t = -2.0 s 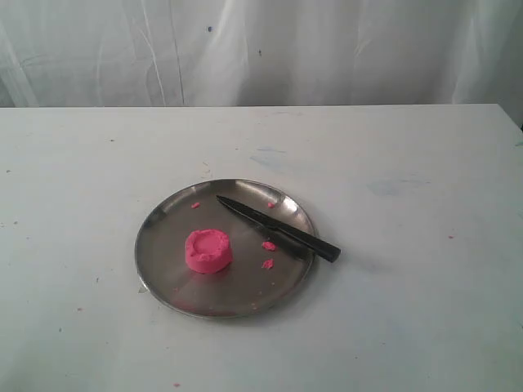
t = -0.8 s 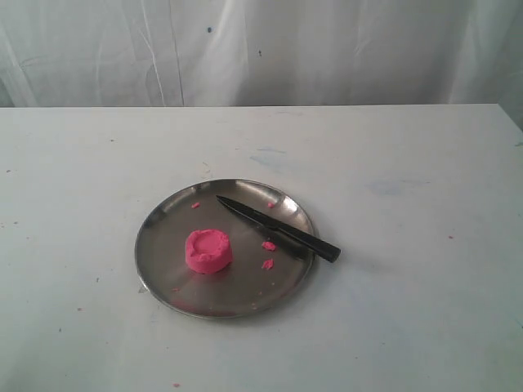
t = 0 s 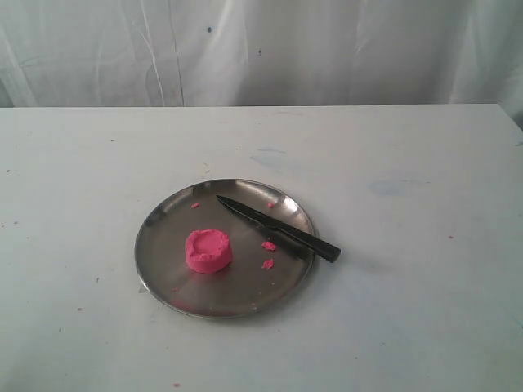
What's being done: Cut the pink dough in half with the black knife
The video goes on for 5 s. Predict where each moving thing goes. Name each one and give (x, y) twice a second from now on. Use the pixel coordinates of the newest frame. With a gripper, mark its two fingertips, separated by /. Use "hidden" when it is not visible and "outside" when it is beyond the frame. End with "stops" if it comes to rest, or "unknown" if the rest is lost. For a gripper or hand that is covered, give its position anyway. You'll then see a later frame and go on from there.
black knife: (279, 228) (279, 228) (279, 228) (279, 233) (281, 245) (282, 256) (282, 261) stops
robot's right gripper: outside (455, 337)/(455, 337) (309, 233)/(323, 221) (312, 257)/(329, 241) (319, 274)/(331, 263) (327, 289)/(339, 278) (321, 301)/(340, 287) (314, 244)/(333, 229) (329, 234)/(346, 238) (312, 270)/(334, 280) (290, 288)/(310, 298)

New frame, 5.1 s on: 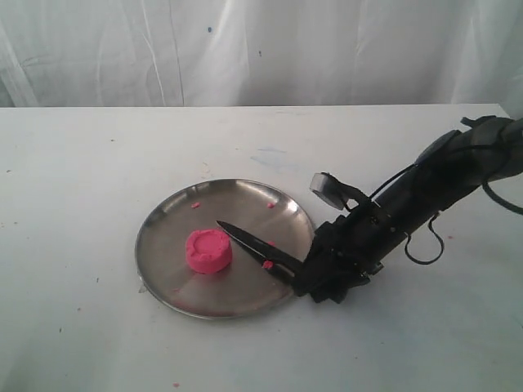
black knife: (281, 261) (283, 234) (284, 208) (286, 182) (281, 178) (277, 173) (280, 170) (295, 168) (299, 197) (263, 217) (253, 238)
robot's left gripper: outside outside outside outside outside outside outside (144, 262)/(145, 265) (145, 238)/(146, 241) (112, 198)/(114, 200) (160, 208)/(162, 210)
robot's right gripper: (290, 292)/(308, 299) (298, 300)/(305, 303) (301, 266)/(308, 267) (311, 225)/(321, 222) (322, 227)/(333, 224) (310, 215)/(321, 213) (304, 230)/(314, 227) (324, 218)/(336, 213) (329, 243)/(340, 238) (288, 270)/(298, 262) (288, 286)/(298, 277)

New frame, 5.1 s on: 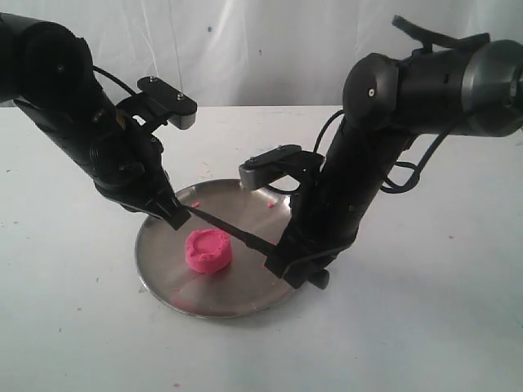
black knife: (253, 243) (253, 244) (250, 255) (247, 258) (245, 259) (244, 259) (244, 259) (244, 259) (241, 260) stops
robot's left gripper: (160, 208)/(163, 210) (177, 213)/(179, 215) (174, 209)/(176, 211) (174, 213)/(177, 214) (184, 215)/(186, 217) (189, 210)/(191, 212) (179, 218)/(181, 219) (188, 221)/(190, 222) (188, 221)/(190, 222) (188, 222)/(190, 223) (188, 226)/(190, 227)
robot's right gripper: (288, 285)/(298, 277) (290, 283)/(298, 273) (290, 297)/(297, 287) (288, 300)/(295, 290) (287, 302)/(295, 292) (284, 299)/(292, 289) (284, 299)/(292, 289) (284, 299)/(292, 289) (283, 299)/(291, 290) (278, 304)/(286, 295) (277, 304)/(286, 295)

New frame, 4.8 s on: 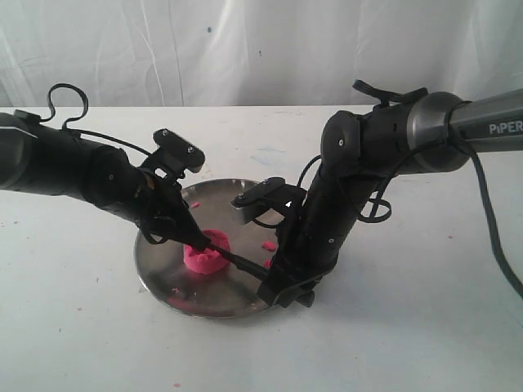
black knife: (239, 262) (238, 264) (237, 266) (233, 262) (232, 257) stops
robot's left gripper: (188, 225)/(190, 226) (187, 228)/(189, 229) (185, 232)/(187, 234) (184, 235)/(186, 236) (184, 234)/(186, 235) (181, 221)/(184, 223) (179, 231)/(181, 232) (181, 230)/(183, 231) (176, 226)/(178, 227) stops
robot's right gripper: (277, 304)/(286, 295) (277, 304)/(286, 295) (277, 305)/(286, 296) (273, 292)/(282, 283) (277, 288)/(283, 277) (275, 283)/(281, 273) (275, 283)/(281, 273) (275, 284)/(281, 274) (275, 284)/(281, 274) (273, 286)/(280, 276) (271, 289)/(278, 280)

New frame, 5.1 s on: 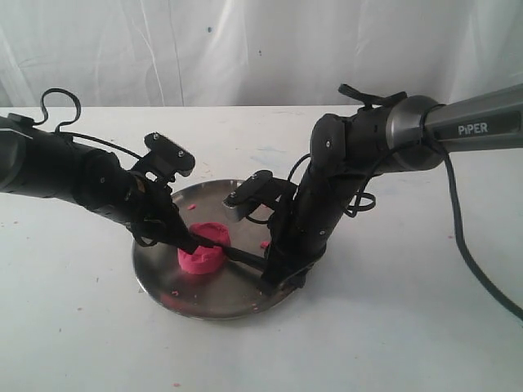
black knife: (233, 255) (234, 254) (235, 255) (235, 258) (244, 260) (248, 265) (247, 271) (252, 272) (245, 280) (239, 286) (264, 268)
pink dough: (203, 248) (205, 247) (205, 247) (205, 247) (211, 250) (215, 253) (217, 255) (219, 257) (218, 260) (218, 263) (223, 263)
round metal plate: (223, 250) (223, 250) (223, 250) (223, 250) (229, 253) (233, 256) (235, 258) (237, 260) (239, 263) (241, 265) (244, 266)
robot's left gripper: (177, 226)/(180, 228) (178, 225)/(180, 227) (161, 181)/(164, 182) (98, 241)/(101, 243) (116, 231)/(119, 233) (117, 232)/(120, 233) (118, 230)/(121, 231) (125, 221)/(128, 222) (139, 211)/(142, 212) stops
robot's right gripper: (271, 290)/(278, 280) (271, 289)/(277, 280) (271, 292)/(278, 282) (274, 297)/(281, 287) (283, 302)/(290, 292) (283, 306)/(291, 297) (281, 316)/(290, 308) (288, 316)/(297, 308) (283, 322)/(293, 314) (274, 335)/(283, 326) (301, 317)/(311, 308)

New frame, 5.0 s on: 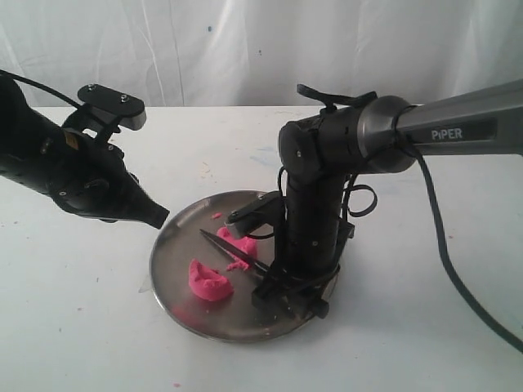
black knife: (263, 269) (273, 241) (283, 213) (299, 209) (294, 225) (286, 229) (285, 235) (284, 237) (282, 240) stops
robot's right gripper: (299, 318)/(309, 309) (302, 316)/(312, 307) (313, 262)/(323, 253) (327, 249)/(338, 242) (312, 271)/(323, 265) (306, 270)/(317, 264) (306, 281)/(316, 275) (303, 282)/(319, 273) (300, 283)/(319, 273) (308, 252)/(330, 242) (276, 376)/(276, 376)

